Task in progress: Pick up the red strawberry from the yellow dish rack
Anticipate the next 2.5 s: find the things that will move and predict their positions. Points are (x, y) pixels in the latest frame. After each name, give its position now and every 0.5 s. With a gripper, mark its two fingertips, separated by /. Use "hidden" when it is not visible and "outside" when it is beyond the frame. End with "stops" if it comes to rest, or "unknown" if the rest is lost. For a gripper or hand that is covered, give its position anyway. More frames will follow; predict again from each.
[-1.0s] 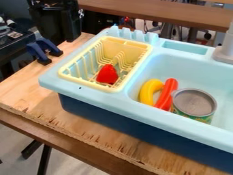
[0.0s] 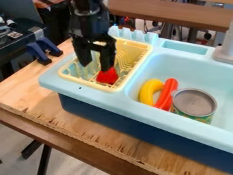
red strawberry: (107, 75) (110, 71) (113, 67) (121, 60) (144, 44) (141, 46)
black robot gripper: (85, 66)/(106, 71) (92, 66)/(111, 71) (99, 67)/(116, 72) (109, 64)/(125, 70) (131, 48)/(149, 52) (129, 51)/(145, 55)

